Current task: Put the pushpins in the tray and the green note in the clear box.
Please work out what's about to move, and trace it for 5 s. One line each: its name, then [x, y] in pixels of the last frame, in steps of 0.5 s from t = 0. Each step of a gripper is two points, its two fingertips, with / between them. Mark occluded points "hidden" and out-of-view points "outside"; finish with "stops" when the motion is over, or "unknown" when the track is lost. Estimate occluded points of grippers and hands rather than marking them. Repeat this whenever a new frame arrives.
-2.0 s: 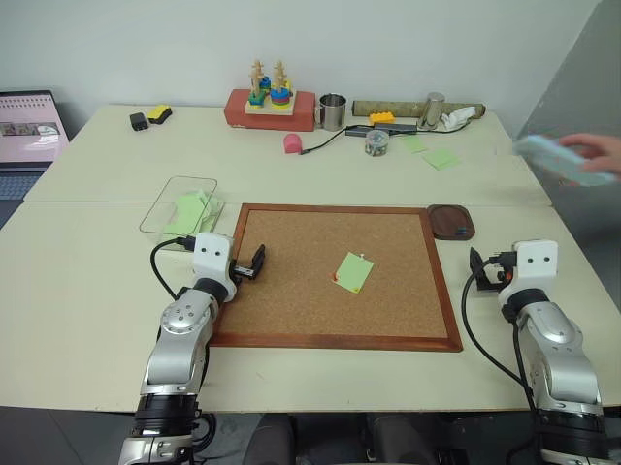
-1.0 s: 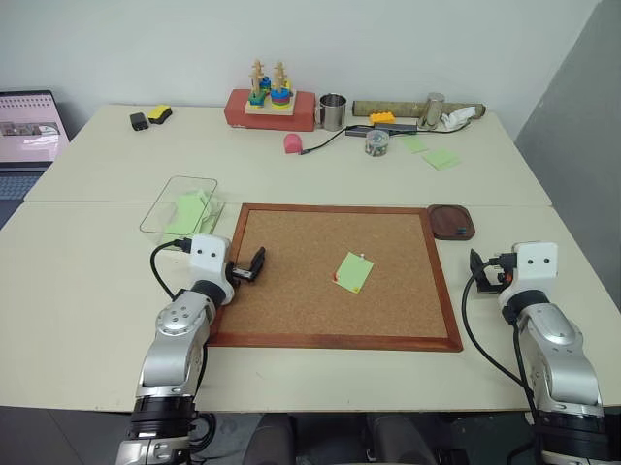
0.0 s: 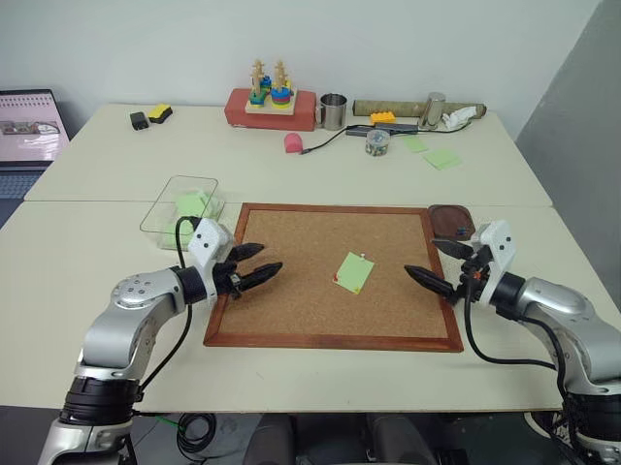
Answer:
white pushpin: [362, 256] [362, 256] [364, 256] [364, 256] [364, 256] [359, 247] [390, 218] hidden hidden [447, 212] [447, 212]
left gripper: [264, 246]/[282, 264] [295, 261]/[296, 263] [309, 285]/[310, 288] stops
right gripper: [405, 266]/[431, 241] [372, 264]/[396, 238] [350, 267]/[373, 243] [346, 265]/[364, 246] [355, 257]/[358, 253] [351, 245]/[353, 242] [383, 216]/[385, 213] [445, 217]/[447, 214] [440, 215]/[449, 209] [376, 268]/[391, 243] [345, 305]/[358, 273]

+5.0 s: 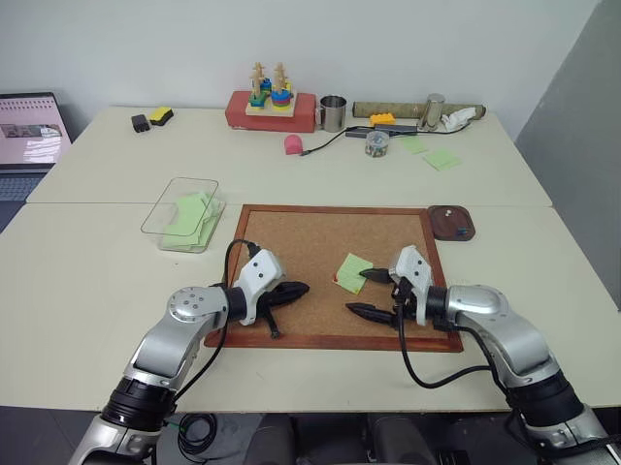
yellow pushpin: [356, 290] [356, 290] [362, 266] [371, 245] hidden hidden hidden hidden [445, 225] stops
red pushpin: [335, 278] [334, 278] [334, 279] [334, 279] [334, 279] [332, 279] hidden hidden hidden [328, 279] [340, 250]
green paper note: [353, 273] [353, 273] [351, 272] [350, 271] [350, 271] [349, 271] [348, 271] [346, 271] [345, 271] [346, 270] [355, 242]
right gripper: [345, 305]/[358, 273] [343, 299]/[351, 282] [353, 268]/[357, 260] [376, 240]/[378, 237] [438, 226]/[441, 224] [443, 221]/[452, 215] [409, 230]/[432, 217] [361, 257]/[379, 239] [322, 278]/[334, 259] [320, 278]/[322, 274] [334, 249]/[335, 246]

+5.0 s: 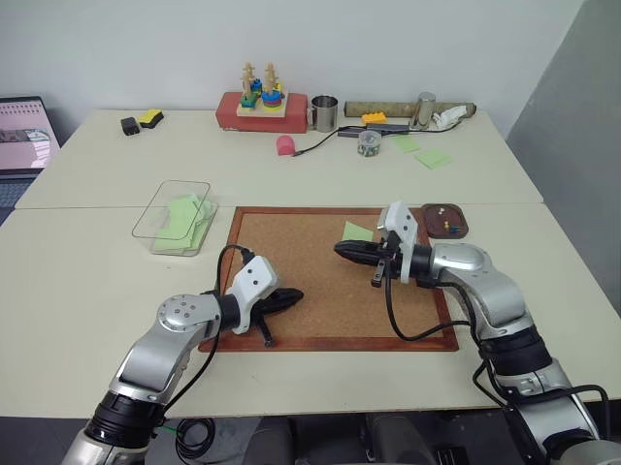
red pushpin: [340, 250] [355, 267] [347, 274] [325, 277] [324, 276] [333, 262] [338, 230] hidden hidden hidden hidden
green paper note: [355, 242] [367, 248] [355, 248] [328, 248] [318, 253] [319, 259] [315, 250] [344, 243] [350, 244] [346, 239] [216, 195]
left gripper: [303, 293]/[304, 295] [300, 242]/[310, 245] [317, 244]/[334, 247] [343, 245]/[349, 245] [339, 248]/[343, 248] [333, 247]/[336, 248] [328, 239]/[330, 240] [359, 234]/[361, 236] [366, 236]/[368, 238] [360, 232]/[362, 234] [222, 181]/[226, 182]
right gripper: [334, 249]/[335, 246] [350, 269]/[351, 264] [343, 276]/[343, 272] [320, 280]/[319, 275] [319, 279]/[318, 274] [328, 264]/[328, 259] [361, 230]/[361, 225] [431, 223]/[433, 219] [440, 216]/[450, 211] [439, 203]/[470, 197] [366, 218]/[389, 189]

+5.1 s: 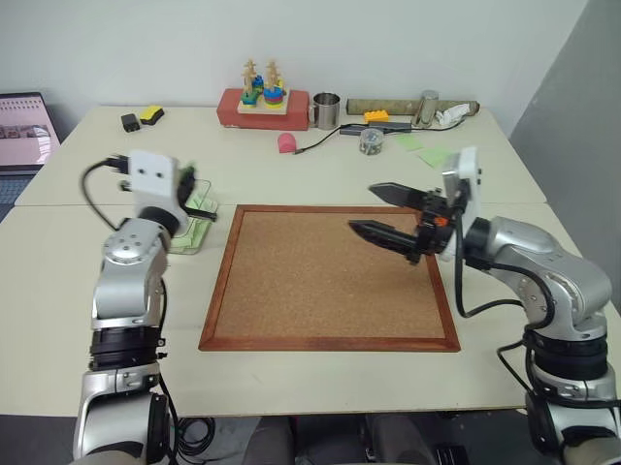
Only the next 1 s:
green paper note: [184, 184] [188, 210] hidden
left gripper: [188, 169]/[192, 170] [147, 178]/[174, 177] [207, 180]/[249, 190]
right gripper: [348, 223]/[368, 188] [315, 219]/[335, 178] [356, 230]/[380, 198]

